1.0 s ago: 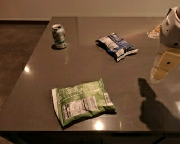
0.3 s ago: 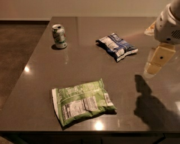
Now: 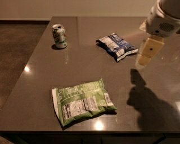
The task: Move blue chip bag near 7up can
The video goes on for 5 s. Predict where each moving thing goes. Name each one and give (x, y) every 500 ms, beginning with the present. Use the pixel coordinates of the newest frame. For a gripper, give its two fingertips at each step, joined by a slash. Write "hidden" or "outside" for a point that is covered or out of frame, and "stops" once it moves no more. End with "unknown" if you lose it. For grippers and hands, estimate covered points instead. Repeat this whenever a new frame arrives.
blue chip bag: (116, 47) (116, 47) (116, 47) (116, 47) (116, 47) (116, 47) (116, 46) (110, 42) (97, 38) (87, 38) (81, 38)
robot gripper: (138, 67)/(140, 28) (128, 55)/(134, 24) (116, 48)/(124, 26) (111, 48)/(120, 29) (110, 49)/(119, 32) (110, 51)/(117, 36) (111, 51)/(115, 43) (106, 45)/(109, 40) (94, 39)/(97, 35) (86, 40)/(88, 35) (80, 40)/(82, 35)

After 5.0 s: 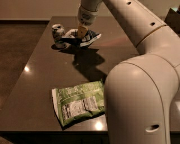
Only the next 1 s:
blue chip bag: (81, 38) (81, 40) (82, 46)
robot gripper: (80, 40)/(82, 35) (80, 41)/(82, 34) (80, 44)/(84, 31)

